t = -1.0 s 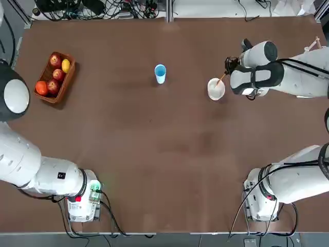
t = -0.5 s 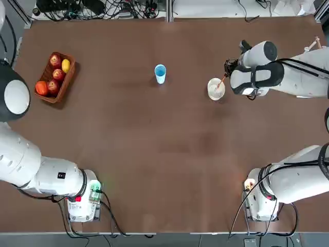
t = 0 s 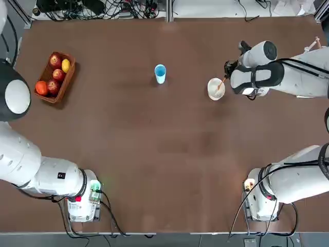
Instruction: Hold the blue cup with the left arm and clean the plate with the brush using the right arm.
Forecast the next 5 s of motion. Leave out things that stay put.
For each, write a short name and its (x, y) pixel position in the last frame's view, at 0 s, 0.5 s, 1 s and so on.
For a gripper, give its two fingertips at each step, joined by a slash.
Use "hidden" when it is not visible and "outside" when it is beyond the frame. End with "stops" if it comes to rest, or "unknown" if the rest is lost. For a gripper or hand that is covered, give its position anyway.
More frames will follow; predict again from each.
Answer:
right gripper: (225, 77)/(227, 79) (225, 77)/(228, 79) (226, 76)/(228, 78) (224, 77)/(226, 79) (223, 77)/(225, 79) (223, 76)/(225, 78) (222, 75)/(229, 81) (220, 70)/(230, 79) (219, 63)/(231, 72) (223, 57)/(235, 67) (226, 51)/(239, 61)

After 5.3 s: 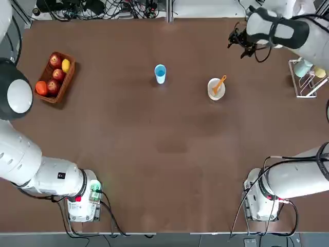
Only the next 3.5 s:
right gripper: (228, 47)/(241, 58) (238, 35)/(253, 43) (247, 24)/(264, 30) (259, 13)/(277, 19) (273, 4)/(291, 9) outside outside outside

